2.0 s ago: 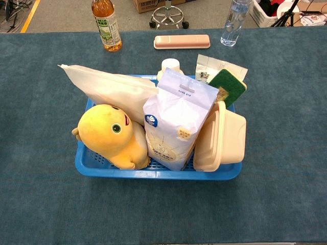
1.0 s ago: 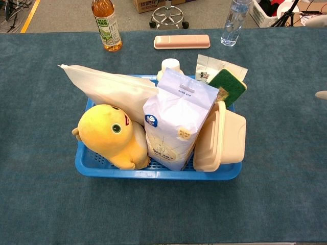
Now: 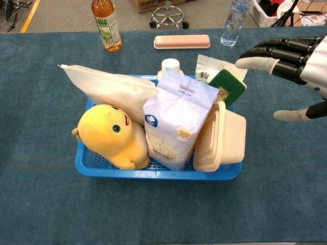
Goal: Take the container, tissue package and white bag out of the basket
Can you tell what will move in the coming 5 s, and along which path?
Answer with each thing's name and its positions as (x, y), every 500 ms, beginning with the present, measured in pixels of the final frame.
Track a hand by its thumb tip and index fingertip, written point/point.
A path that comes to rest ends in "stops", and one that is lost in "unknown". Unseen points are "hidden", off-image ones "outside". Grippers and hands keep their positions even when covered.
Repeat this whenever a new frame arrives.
beige food container: (219, 137) (219, 137) (219, 137) (219, 137) (219, 137) (220, 139) (221, 141) (223, 136) (233, 116) (243, 102) (245, 100)
yellow and green sponge: (224, 92) (224, 92) (224, 92) (224, 92) (223, 92) (222, 92) (221, 92) (223, 88) (230, 73) (237, 63) (238, 62)
right robot hand: (275, 115)/(237, 64) (267, 115)/(231, 65) (262, 120)/(226, 72) (256, 129)/(219, 84) (252, 137)/(213, 95) (247, 140)/(208, 100) (246, 139)/(220, 110) (249, 134)/(231, 109) (264, 117)/(245, 86) (279, 104)/(260, 70) (280, 103)/(263, 68)

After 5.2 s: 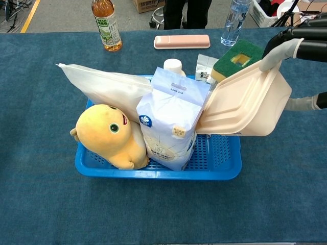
beige food container: (244, 101) (243, 106) (242, 98) (268, 85) (294, 88) (318, 112) (322, 127) (284, 119) (277, 111) stops
lavender tissue package: (172, 118) (170, 118) (164, 116) (179, 119) stops
yellow and green sponge: (238, 62) (237, 64) (227, 84) (221, 88) (231, 91) (256, 122) (258, 130) (257, 142) stops
right robot hand: (279, 104)/(262, 69) (272, 112)/(256, 73) (272, 105)/(257, 61) (295, 90)/(282, 47) (326, 94)/(323, 51) outside outside outside (289, 103)/(258, 37) (253, 109)/(223, 44) (233, 110)/(206, 44)

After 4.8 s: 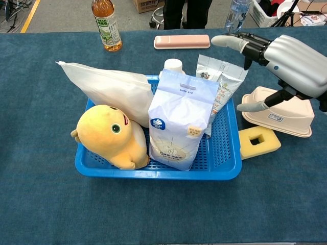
beige food container: (277, 111) (277, 111) (277, 111) (277, 111) (277, 111) (277, 111) (277, 111) (277, 111) (277, 111) (278, 111) (278, 102)
lavender tissue package: (181, 120) (181, 120) (181, 120) (185, 121) (184, 118) (184, 109) (205, 81) (246, 42) (298, 56) (324, 92) (290, 168)
yellow and green sponge: (257, 142) (257, 142) (257, 142) (257, 142) (257, 142) (257, 142) (257, 142) (257, 142) (257, 142) (257, 141) (254, 134)
right robot hand: (238, 108)/(212, 41) (222, 114)/(194, 49) (212, 117)/(188, 68) (211, 117)/(196, 80) (208, 109)/(199, 74) (210, 98)/(203, 63) (234, 68)/(230, 36) (277, 28)/(273, 0) outside outside outside

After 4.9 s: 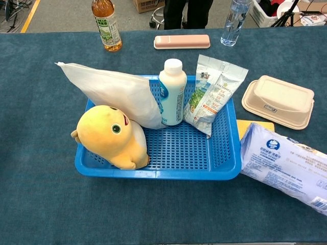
lavender tissue package: (291, 167) (284, 173) stops
white soft bag: (115, 94) (115, 94) (115, 94) (115, 94) (115, 94) (116, 94) (116, 93) (119, 92) (119, 94) (117, 88) (103, 67)
left robot hand: outside (14, 76)/(8, 8) (32, 86)/(39, 22) (60, 87)/(78, 28) (84, 96)/(109, 40) (101, 95)/(130, 46) (104, 85)/(124, 52) (107, 80)/(119, 66) (107, 78)/(114, 70) (102, 69)/(109, 60) (76, 31)/(87, 18)

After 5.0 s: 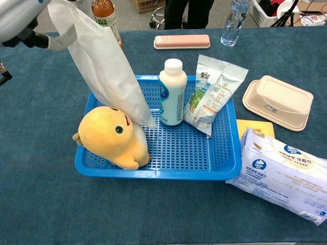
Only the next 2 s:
white soft bag: (102, 65) (69, 41) (41, 56) (50, 72) (54, 79)
left robot hand: (75, 29)/(86, 15) outside (4, 23)/(8, 10) outside outside

